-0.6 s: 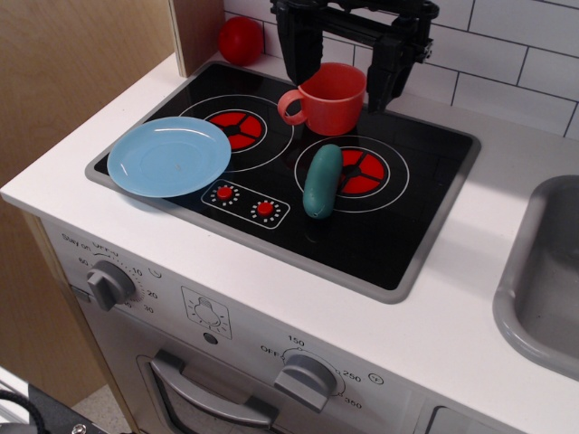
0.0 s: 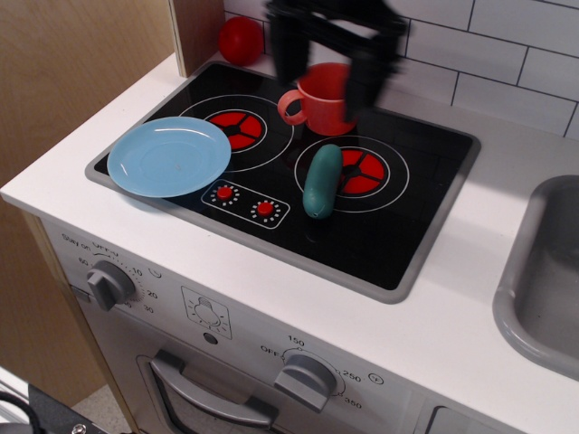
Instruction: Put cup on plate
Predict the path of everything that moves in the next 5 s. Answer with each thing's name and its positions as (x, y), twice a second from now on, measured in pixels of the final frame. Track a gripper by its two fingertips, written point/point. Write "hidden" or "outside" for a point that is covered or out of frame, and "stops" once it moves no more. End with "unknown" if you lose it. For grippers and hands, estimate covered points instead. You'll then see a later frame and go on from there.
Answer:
red cup: (327, 99) (327, 99) (327, 99) (327, 99) (327, 99) (323, 95) (306, 79) (290, 62) (238, 57) (153, 75) (150, 115)
black robot gripper: (289, 81)/(355, 118) (260, 75)/(315, 108) (231, 69)/(275, 98) (246, 76)/(285, 106) (260, 91)/(296, 123) (261, 98)/(295, 130) (248, 92)/(273, 114) (234, 86)/(252, 99) (183, 86)/(195, 93) (96, 101)/(108, 109) (96, 136)/(107, 144)

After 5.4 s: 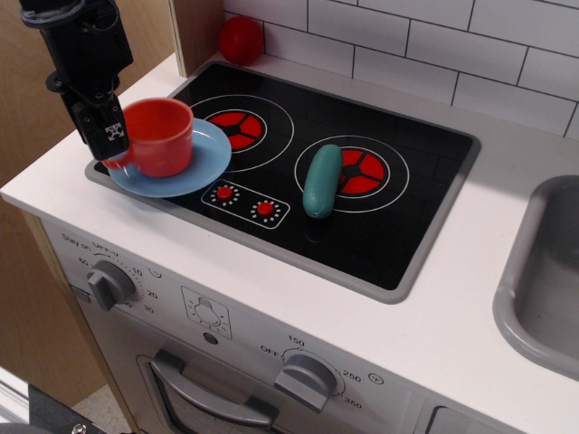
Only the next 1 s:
black robot gripper: (99, 150)/(110, 158) (91, 125)/(126, 159) (87, 86)/(132, 121)

